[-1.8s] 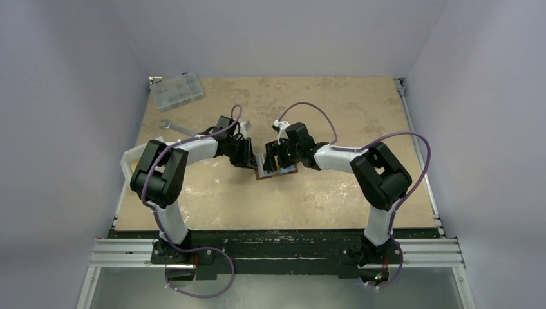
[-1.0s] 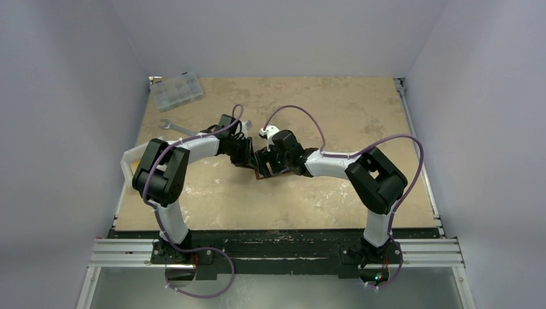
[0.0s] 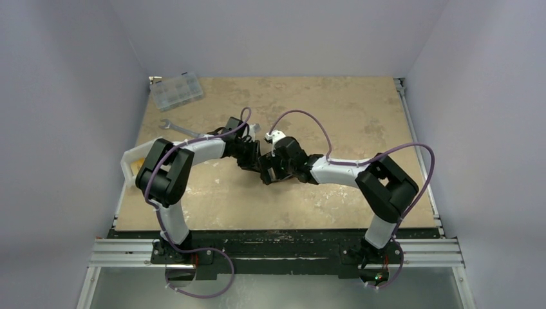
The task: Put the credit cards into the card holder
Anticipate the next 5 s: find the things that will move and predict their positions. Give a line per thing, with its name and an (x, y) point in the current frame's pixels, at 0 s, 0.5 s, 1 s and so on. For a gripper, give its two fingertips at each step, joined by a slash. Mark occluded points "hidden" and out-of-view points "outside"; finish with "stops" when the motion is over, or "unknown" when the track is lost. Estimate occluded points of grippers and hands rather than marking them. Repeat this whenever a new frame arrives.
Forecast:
white plastic bin: (144, 161) (144, 161) (146, 161) (152, 161) (162, 162) (196, 163) stops
gold card with black stripe: (140, 165) (140, 165) hidden (146, 164) (156, 165) (190, 163) stops
robot's left gripper: (261, 171)/(265, 170) (266, 169)/(272, 168) (198, 144)/(217, 138) (154, 155)/(172, 141) (181, 159)/(196, 150) (217, 161)/(233, 154) (189, 144)/(208, 138) (180, 164)/(197, 158) (186, 168)/(199, 163) (190, 163)/(193, 162) (189, 164)/(192, 163)
robot's right gripper: (261, 177)/(280, 167) (276, 151)/(296, 145) (273, 159)/(291, 153) (273, 160)/(290, 154) (272, 159)/(290, 153) (272, 161)/(290, 155) (272, 164)/(290, 158) (275, 158)/(293, 154) stops

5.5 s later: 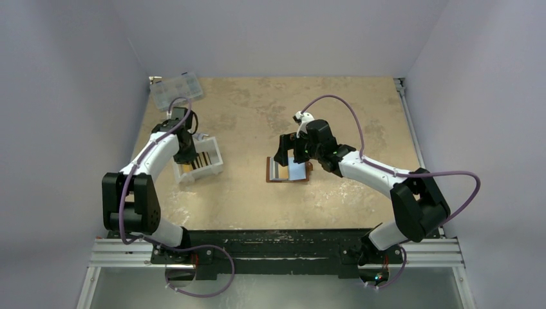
gold card with black stripe: (187, 163) (192, 149) (217, 136) (253, 158) (280, 174) (281, 176) (281, 171) (283, 172) stops
robot's left gripper: (188, 162)/(189, 162) (188, 157)/(189, 157) (228, 118)/(228, 118) (274, 154)/(275, 154) (278, 174)/(278, 173) (278, 174)/(279, 174) (278, 168)/(278, 168) (281, 169)/(282, 169) (283, 168)/(284, 168) stops
robot's right gripper: (275, 158)/(294, 152) (275, 160)/(293, 155) (271, 159)/(288, 153) (292, 168)/(297, 168) (300, 169)/(301, 169) stops

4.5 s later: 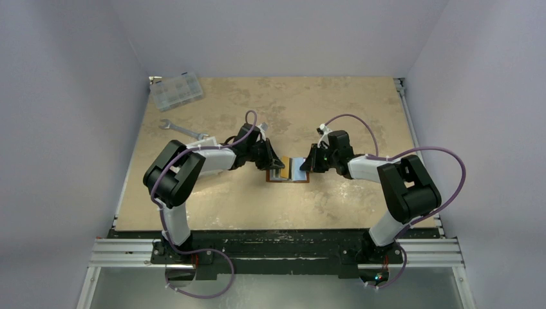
brown card holder: (288, 170) (288, 170) (287, 170) (285, 170) (281, 170) (272, 168) (268, 167) stops
gold card with black stripe: (284, 168) (284, 168) (284, 168) (283, 169) (279, 169) (269, 167) (265, 166) (265, 166) (268, 167) stops
robot's left gripper: (283, 166)/(284, 165) (284, 166)/(285, 165) (287, 169)/(295, 168) (285, 169)/(293, 168) (281, 169)/(290, 168) (270, 166)/(287, 164) (261, 166)/(277, 164) (257, 165)/(274, 163) (263, 166)/(279, 165) (272, 170)/(287, 169) (269, 167)/(279, 166)
robot's right gripper: (301, 168)/(302, 168) (301, 168)/(302, 168) (305, 168)/(307, 168) (305, 170)/(308, 170) (304, 169)/(307, 169) (298, 170)/(302, 170) (287, 169)/(290, 169) stops

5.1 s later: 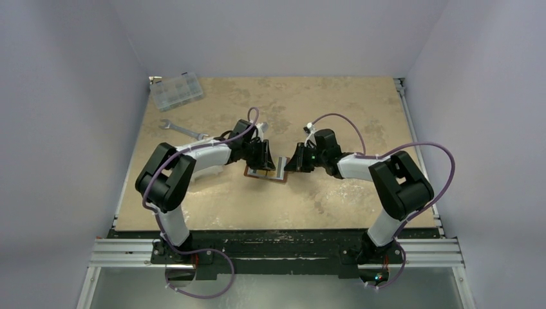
brown card holder: (266, 168) (266, 168) (266, 168) (265, 168) (264, 168) (266, 168) (271, 169) (283, 171) stops
robot's left gripper: (270, 168)/(275, 168) (269, 171)/(270, 170) (269, 171)/(270, 170) (269, 170)/(270, 170) (253, 156)/(260, 154) (211, 139)/(224, 134) (190, 154)/(203, 146) (189, 159)/(202, 153) (186, 169)/(206, 161) (188, 168)/(203, 161) (192, 163)/(201, 159)
robot's right gripper: (285, 168)/(286, 168) (282, 168)/(286, 169) (281, 169)/(284, 170) (277, 168)/(281, 169) (265, 161)/(269, 162) (253, 163)/(262, 162) (273, 169)/(281, 168) (279, 168)/(290, 167) stops

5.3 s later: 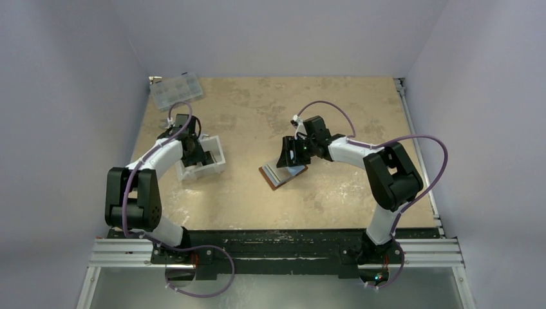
white plastic bin: (200, 159) (206, 158) (208, 158) (209, 158) (210, 159) stops

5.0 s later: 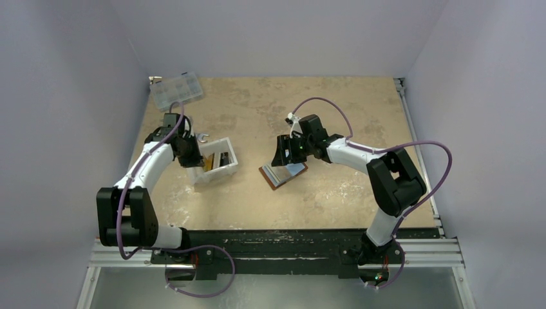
gold credit card: (207, 162) (213, 130) (248, 122) (276, 127) (284, 129) (297, 137) (297, 157) (294, 159) (291, 160) stops
robot's left gripper: (203, 164)/(204, 164) (194, 142)/(195, 141) (250, 128)/(250, 128) (266, 137)/(266, 137) (272, 141)/(272, 141) (277, 146)/(284, 145) (285, 170)/(287, 170) (280, 172)/(281, 172) stops
robot's right gripper: (273, 164)/(285, 162) (273, 164)/(286, 161) (272, 154)/(282, 150) (279, 149)/(280, 148) (283, 143)/(282, 143) (301, 146)/(301, 146) (301, 167)/(301, 167) (298, 166)/(298, 166) (295, 167)/(295, 167) stops

